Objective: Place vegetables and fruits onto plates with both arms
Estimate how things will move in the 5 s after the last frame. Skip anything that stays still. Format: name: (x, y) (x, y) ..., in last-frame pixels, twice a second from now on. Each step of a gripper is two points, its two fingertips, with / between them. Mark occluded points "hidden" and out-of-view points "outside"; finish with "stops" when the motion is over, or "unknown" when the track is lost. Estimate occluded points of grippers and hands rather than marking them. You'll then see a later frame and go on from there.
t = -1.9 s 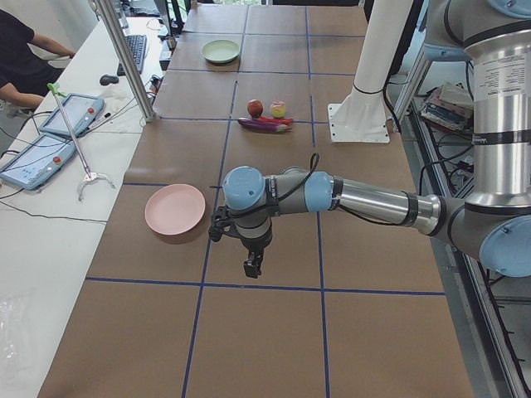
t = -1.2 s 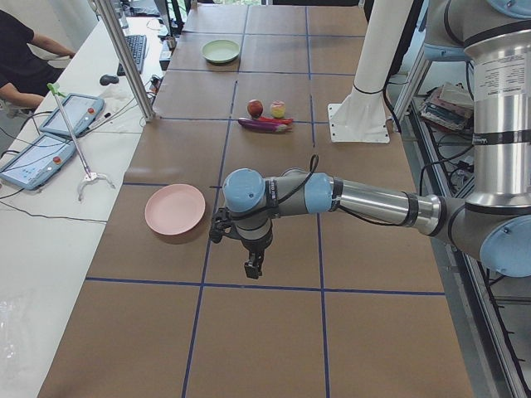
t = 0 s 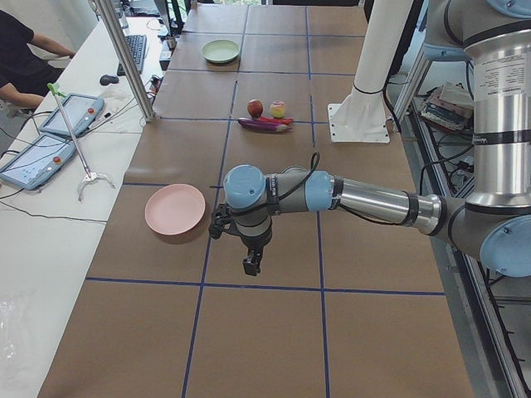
red pomegranate: (255, 108) (255, 108) (255, 108) (255, 108) (255, 108) (255, 108) (255, 108) (255, 108) (253, 103) (245, 90) (230, 58)
robot's left gripper: (257, 270)/(266, 241) (254, 269)/(264, 240) (254, 269)/(264, 240) (254, 269)/(264, 241) (254, 269)/(264, 241) (254, 269)/(264, 241) (255, 269)/(265, 241) (254, 269)/(264, 240) (254, 268)/(264, 240) (255, 264)/(265, 235) (252, 237)/(263, 212)
robot's right gripper: (280, 5)/outside (271, 16)/(273, 11) (263, 35)/(268, 32) (262, 69)/(270, 63) (255, 87)/(265, 80) (248, 96)/(261, 90) (246, 103)/(259, 97) (248, 111)/(261, 104) (248, 111)/(260, 106) (238, 93)/(250, 88) (221, 56)/(230, 50)

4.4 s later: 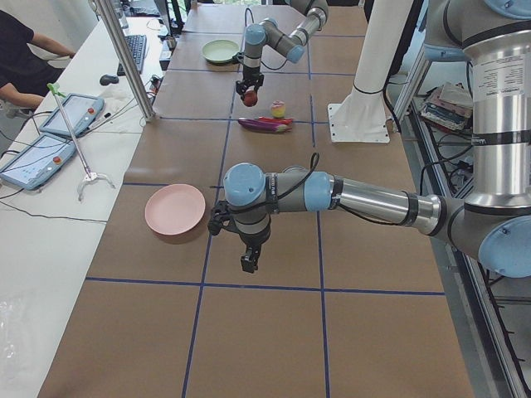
red pomegranate: (250, 98) (234, 67) (226, 50) (224, 45) (224, 41) (230, 45) (229, 50) stops
purple eggplant: (263, 125) (263, 125) (263, 125) (263, 125) (263, 125) (263, 125) (263, 125) (260, 125) (243, 125) (221, 133) (202, 162)
robot's left gripper: (254, 267)/(264, 239) (253, 244)/(265, 218) (245, 209)/(254, 185) (249, 161)/(254, 142) (255, 137)/(259, 121) (247, 131)/(251, 117) (245, 130)/(249, 117) (247, 131)/(250, 123) (221, 126)/(222, 120) (181, 151)/(182, 145) (154, 197)/(154, 190)
robot's right gripper: (243, 101)/(255, 97) (224, 65)/(234, 60) (219, 41)/(226, 34) (216, 42)/(222, 35) (216, 42)/(222, 34) (216, 34)/(223, 27) (219, 32)/(226, 27) (224, 30)/(231, 26) (230, 27)/(236, 23) (247, 33)/(255, 31) (266, 61)/(275, 58)

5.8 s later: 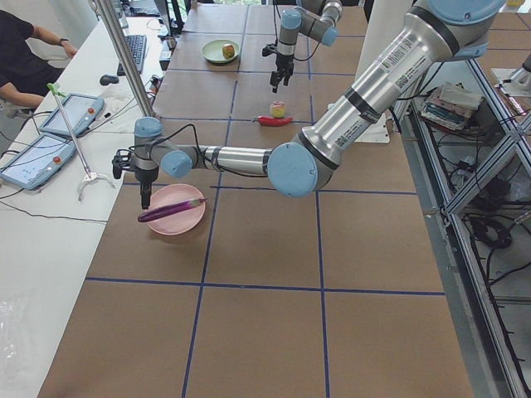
yellow-pink peach: (278, 109) (278, 109) (276, 107) (271, 100) (252, 79) (229, 53) (221, 48) (214, 43) (218, 43) (221, 42) (223, 42)
red chili pepper: (274, 121) (274, 121) (274, 121) (274, 121) (274, 121) (274, 121) (274, 121) (274, 121) (273, 120) (272, 119) (244, 139)
robot's left gripper: (145, 206)/(145, 188) (144, 196)/(144, 178) (143, 192)/(144, 174) (159, 177)/(158, 159) (219, 142)/(216, 125) (251, 131)/(247, 115) (258, 129)/(254, 113) (265, 130)/(261, 115) (269, 128)/(267, 115) (268, 125)/(267, 121) (248, 119)/(247, 114)
robot's right gripper: (274, 98)/(284, 91) (270, 108)/(281, 101) (273, 112)/(283, 104) (272, 112)/(282, 105) (248, 81)/(258, 77) (220, 51)/(228, 46) (210, 49)/(217, 43) (211, 47)/(218, 40) (211, 48)/(219, 39) (210, 47)/(218, 39) (217, 36)/(225, 31)

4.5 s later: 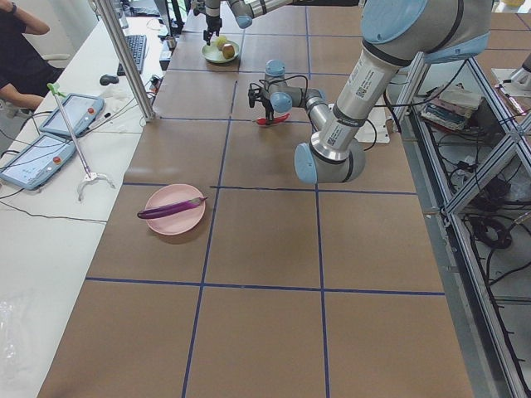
red chili pepper: (272, 119) (243, 140) (214, 160) (186, 180) (174, 188) (168, 194) stops
robot's left gripper: (268, 125)/(267, 121) (247, 119)/(246, 114) (207, 147)/(208, 142) (179, 186)/(180, 181) (165, 195)/(166, 189) (164, 195)/(166, 179) (182, 200)/(187, 178) (205, 238)/(215, 213) (216, 276)/(230, 249) (224, 281)/(237, 253) (239, 277)/(250, 249)
robot's right gripper: (210, 47)/(218, 39) (217, 35)/(225, 30) (241, 21)/(247, 17) (267, 15)/(270, 11) (277, 9)/(279, 5) (278, 9)/(280, 4) (280, 6)/(282, 1) (281, 3)/outside outside stops

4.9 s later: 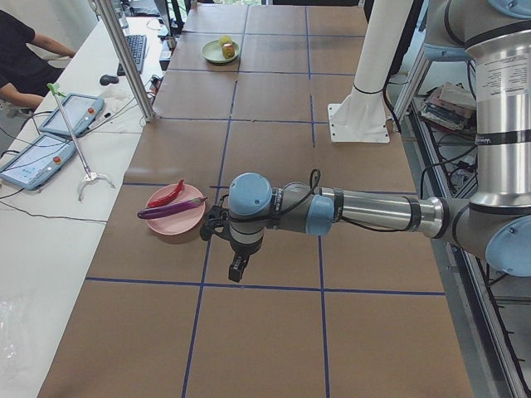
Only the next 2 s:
robot's left gripper: (237, 277)/(249, 249) (243, 277)/(254, 248) (248, 279)/(257, 250) stops

